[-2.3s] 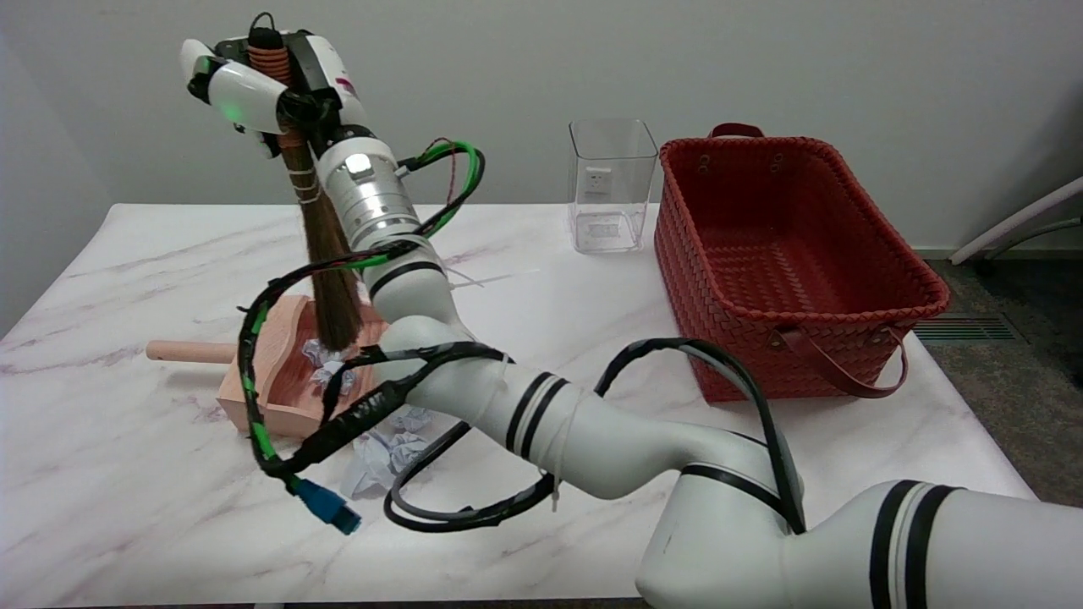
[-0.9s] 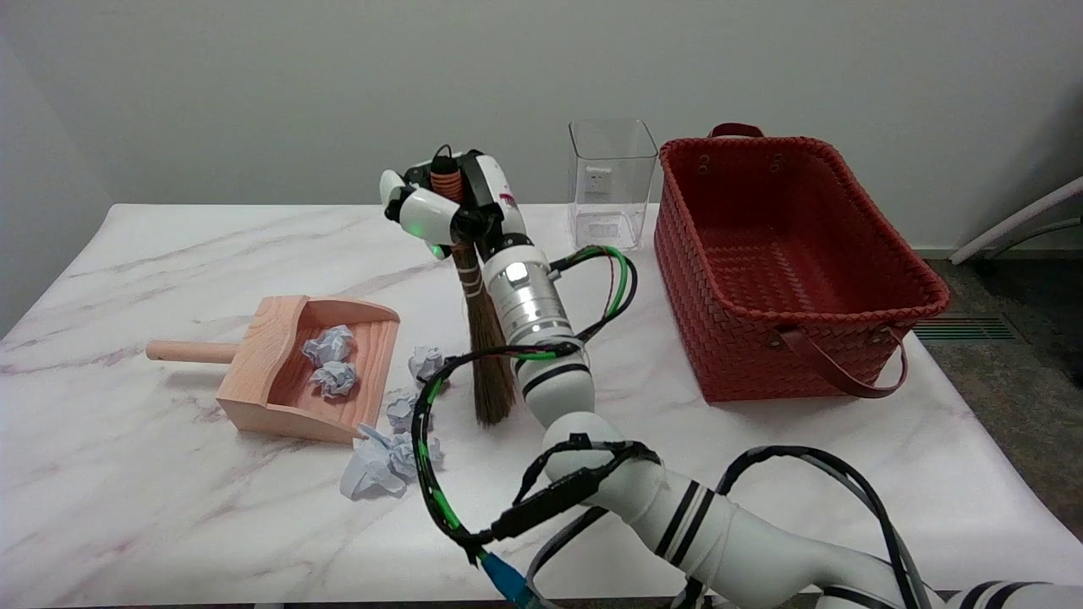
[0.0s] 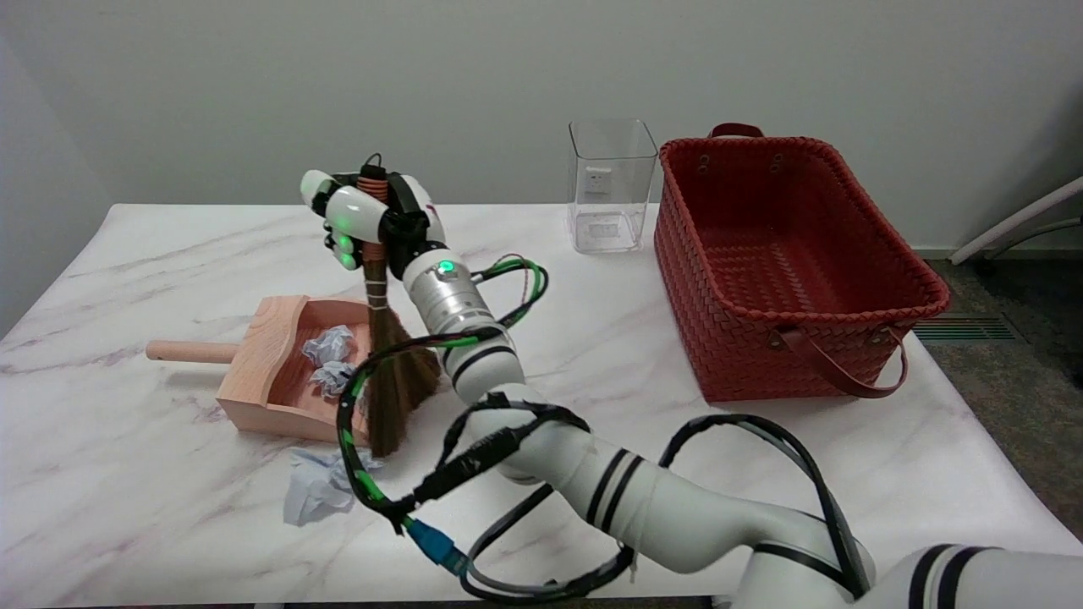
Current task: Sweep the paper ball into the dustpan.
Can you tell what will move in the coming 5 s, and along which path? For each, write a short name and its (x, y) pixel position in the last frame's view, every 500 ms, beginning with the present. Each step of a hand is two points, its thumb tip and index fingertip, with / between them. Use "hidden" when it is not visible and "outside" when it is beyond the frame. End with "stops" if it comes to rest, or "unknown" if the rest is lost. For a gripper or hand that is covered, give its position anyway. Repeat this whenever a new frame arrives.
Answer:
brown straw hand broom: (387, 315) (313, 304) (306, 283) (340, 220) (329, 211) (308, 247) (272, 348) (295, 378) (317, 408) (345, 428) (393, 413)
large crumpled paper ball: (318, 485) (291, 492) stops
crumpled paper ball: (359, 467) (330, 472) (335, 470) (335, 470) (335, 470) (335, 470) (335, 470) (336, 470) (337, 470) (338, 470) hidden
crumpled paper ball: (333, 379) (296, 382) (289, 384) (293, 376) stops
white five-fingered robot hand: (310, 176)/(337, 215) (240, 159)/(267, 195) (232, 130)/(262, 167) (264, 68)/(296, 112) (264, 31)/(301, 91) (253, 44)/(295, 116) (227, 132)/(271, 210) (274, 171)/(311, 236) (321, 209)/(352, 263) (368, 239)/(393, 283) (412, 231)/(435, 276)

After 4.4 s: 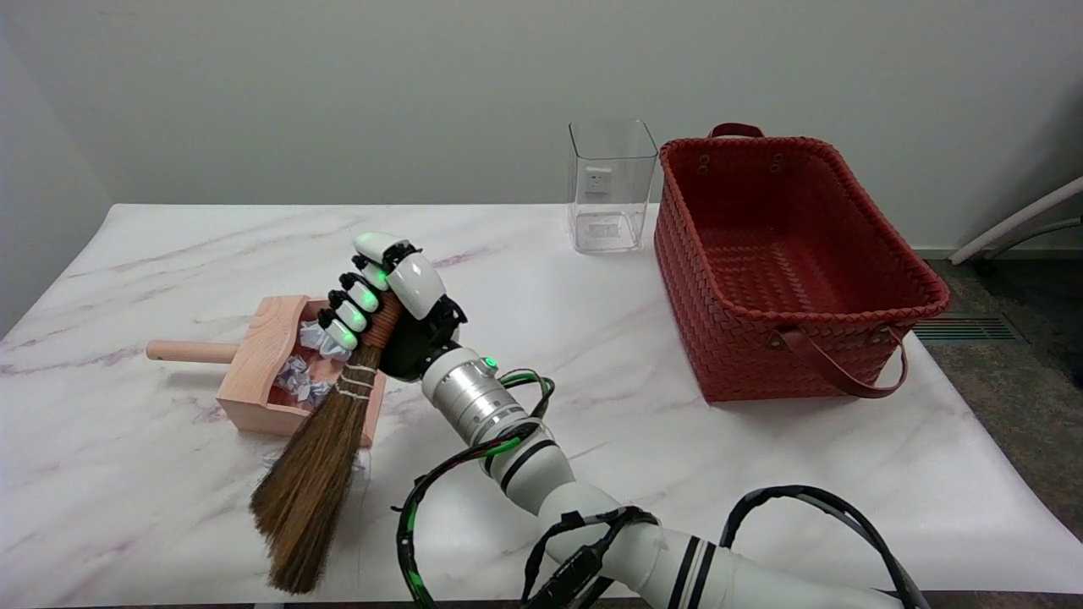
brown straw hand broom: (335, 431) (383, 416) (432, 396) (488, 357) (527, 324) (533, 304) (498, 301) (487, 285) (467, 301) (452, 313) (438, 288)
crumpled paper ball: (338, 470) hidden hidden hidden (413, 411) stops
white five-fingered robot hand: (359, 240)/(384, 284) (403, 233)/(426, 278) (451, 220)/(473, 266) (515, 188)/(534, 236) (554, 160)/(571, 210) (538, 143)/(556, 194) (445, 151)/(465, 201) (392, 153)/(421, 201) (355, 179)/(387, 224) (328, 214)/(357, 250) (306, 203)/(334, 239)

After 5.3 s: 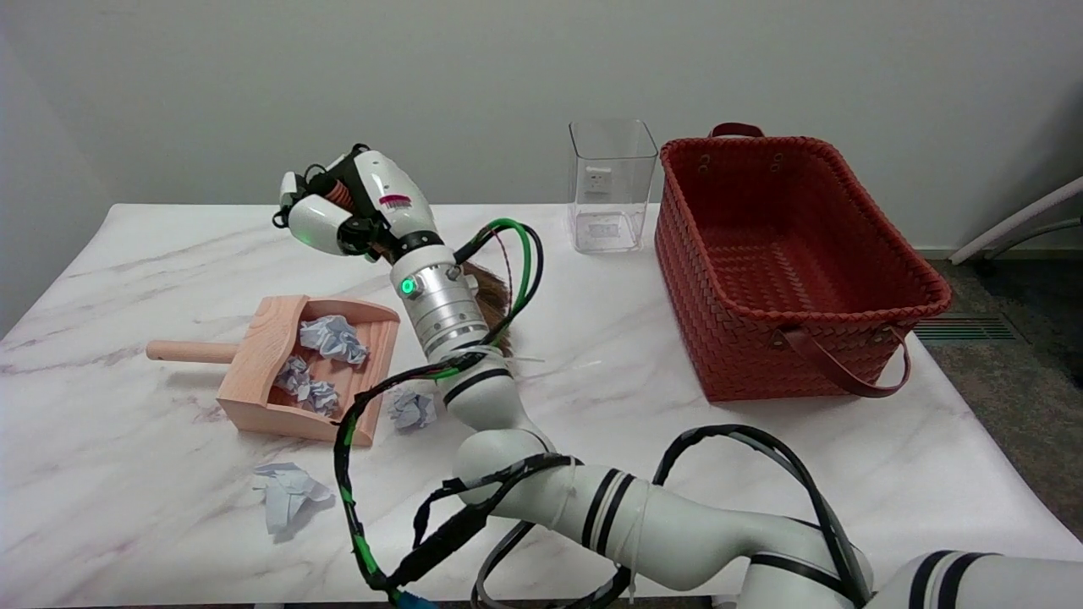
brown straw hand broom: (421, 264) (436, 297) (416, 303) (372, 292) (337, 255) (316, 206) (378, 251) (410, 305) (404, 329) (334, 328) (279, 284)
crumpled paper ball: (413, 409) (413, 411) (413, 410) (406, 407) (399, 403) hidden (401, 394) (400, 395) (398, 396) hidden (320, 370)
white five-fingered robot hand: (289, 176)/(318, 215) (312, 209)/(341, 245) (296, 203)/(323, 242) (256, 172)/(284, 214) (228, 111)/(257, 159) (211, 37)/(241, 92) (279, 106)/(308, 155) (303, 180)/(331, 223) (282, 227)/(309, 261) (234, 189)/(260, 231) (200, 115)/(225, 165)

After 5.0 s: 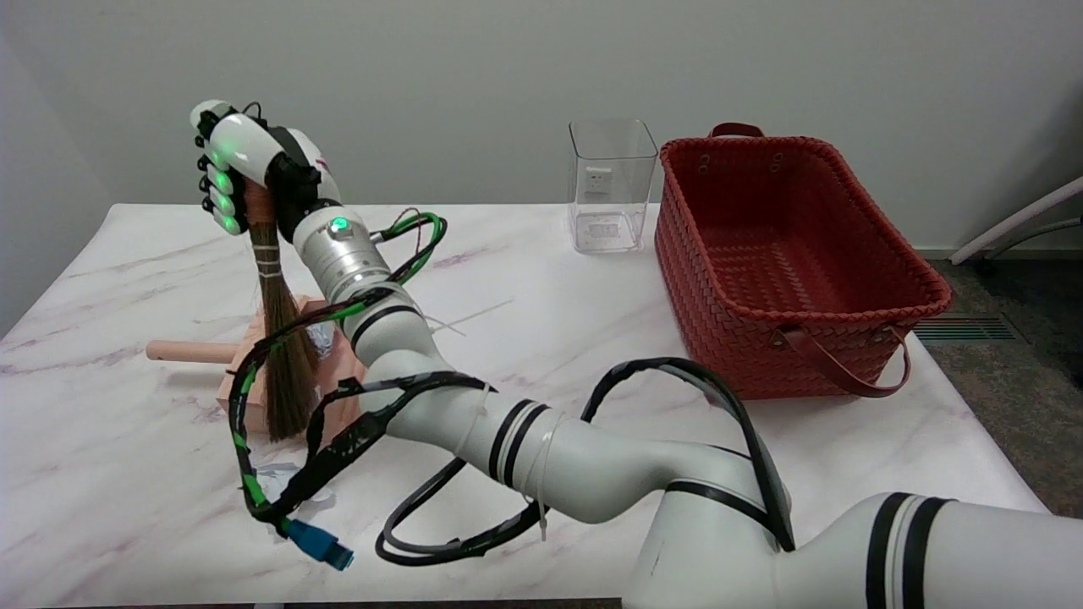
brown straw hand broom: (276, 281) (272, 239) (248, 264) (196, 340) (214, 393) (282, 410) (329, 414) (388, 388) (451, 350) (458, 319) (405, 353)
large crumpled paper ball: (291, 496) (291, 496) (291, 496) (291, 496) (291, 496) (291, 496) hidden hidden (355, 464) (355, 468) hidden
crumpled paper ball: (320, 370) (315, 380) (305, 391) stops
white five-fingered robot hand: (198, 110)/(223, 161) (219, 56)/(243, 113) (235, 59)/(259, 118) (226, 118)/(251, 174) (255, 180)/(279, 229) (300, 213)/(325, 258) (333, 230)/(357, 274) (394, 215)/(416, 261) (458, 179)/(478, 230) (469, 142)/(491, 197) (422, 159)/(447, 218)

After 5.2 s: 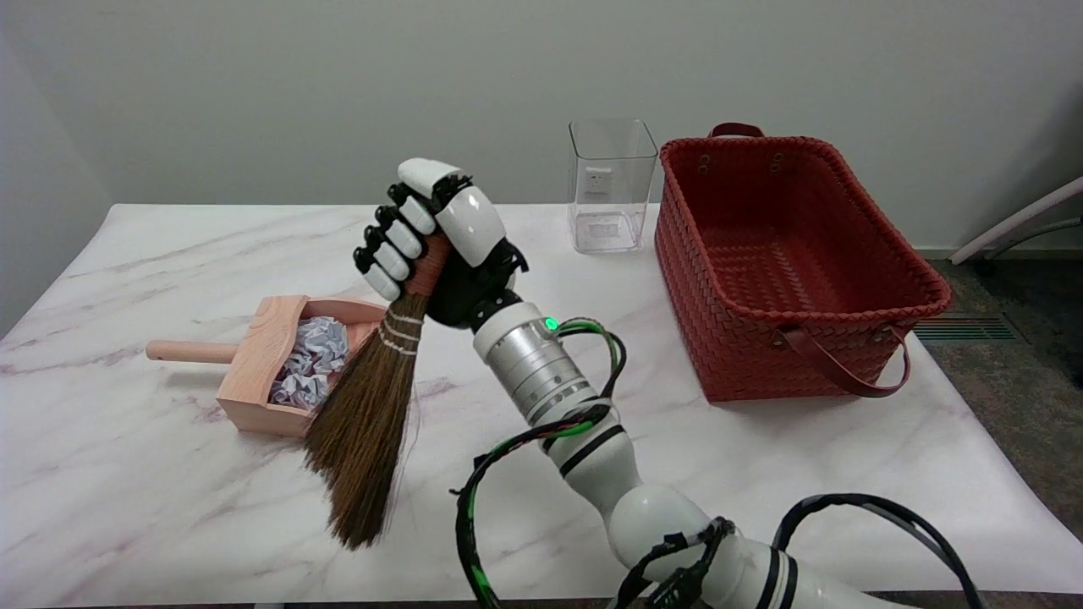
brown straw hand broom: (384, 367) (344, 421) (369, 448) (409, 431) (457, 396) (503, 358) (525, 334) (521, 320) (498, 301) (468, 306) (455, 328)
large crumpled paper ball: hidden (355, 469) (359, 467) (371, 453) (380, 432) (377, 416) stops
white five-fingered robot hand: (403, 167)/(430, 228) (371, 218)/(396, 272) (395, 260)/(416, 307) (438, 254)/(457, 299) (493, 228)/(510, 274) (546, 198)/(560, 246) (560, 180)/(571, 229) (525, 166)/(536, 216) (469, 147)/(483, 198) (404, 158)/(425, 208) (367, 194)/(393, 238)

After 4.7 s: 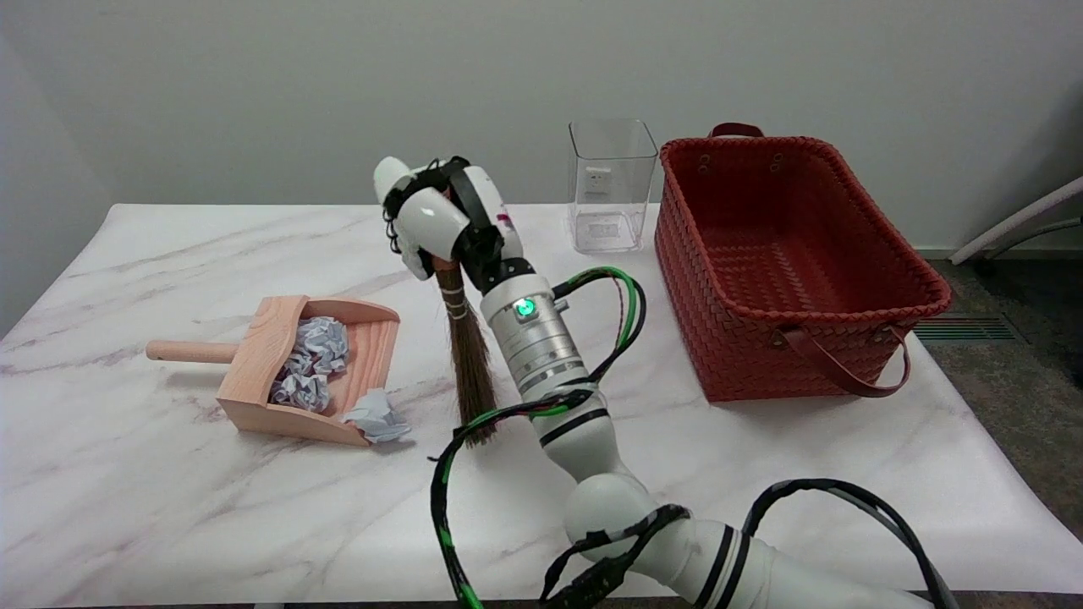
brown straw hand broom: (459, 310) (449, 329) (422, 304) (415, 326) (392, 331) (366, 301) (369, 258) (385, 254) (381, 277) (376, 302) (372, 318)
white five-fingered robot hand: (382, 164)/(406, 215) (357, 198)/(384, 241) (324, 171)/(352, 216) (325, 192)/(349, 236) (301, 193)/(325, 241) (274, 156)/(301, 205) (276, 102)/(303, 152) (298, 103)/(325, 155) (282, 142)/(310, 190) (263, 184)/(291, 226) (250, 211)/(279, 250)

